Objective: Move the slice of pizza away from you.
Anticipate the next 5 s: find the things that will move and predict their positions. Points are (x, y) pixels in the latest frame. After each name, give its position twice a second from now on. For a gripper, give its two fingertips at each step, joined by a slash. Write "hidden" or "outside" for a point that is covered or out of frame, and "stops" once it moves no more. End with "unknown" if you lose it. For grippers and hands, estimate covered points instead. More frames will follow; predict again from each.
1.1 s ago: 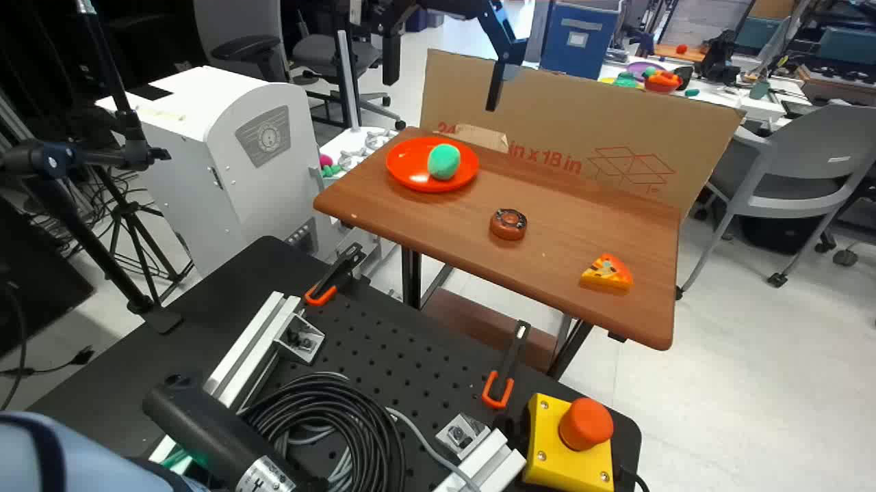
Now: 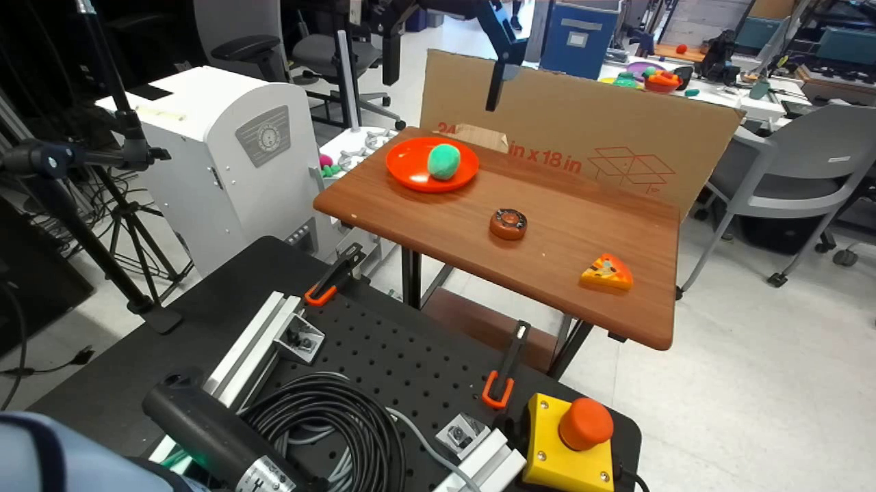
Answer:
toy pizza slice: (606, 272) (606, 272) (606, 272) (606, 272) (606, 272) (606, 272) (606, 272) (600, 263) (598, 222) (576, 174) (556, 170)
gripper: (486, 107)/(394, 85) (523, 115)/(430, 91) (652, 154)/(559, 122) (726, 236)/(645, 194) (676, 257)/(615, 221) (644, 265)/(592, 231) (630, 290)/(582, 255) (619, 281)/(586, 257) (618, 244)/(585, 222) (594, 180)/(564, 163) (570, 182)/(544, 167)

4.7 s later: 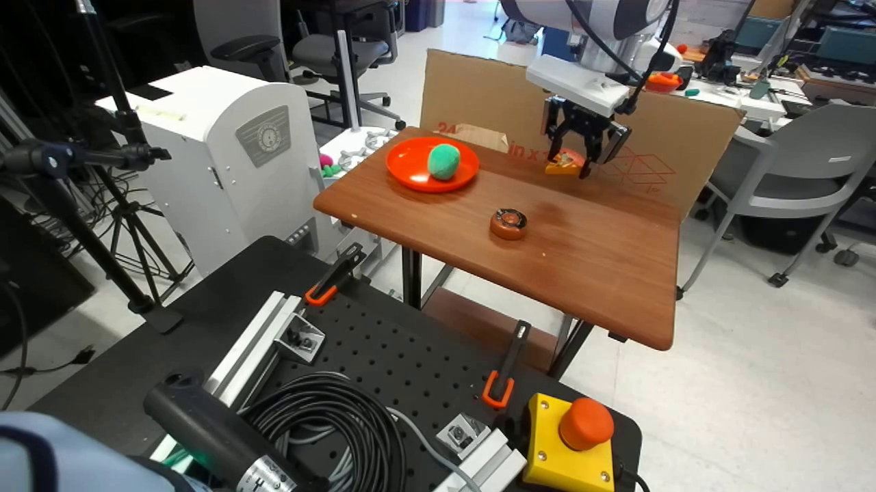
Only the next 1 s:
toy pizza slice: (565, 163) (549, 177) (548, 178)
gripper: (582, 176)/(554, 161) (563, 190)/(539, 176) (568, 192)/(529, 173)

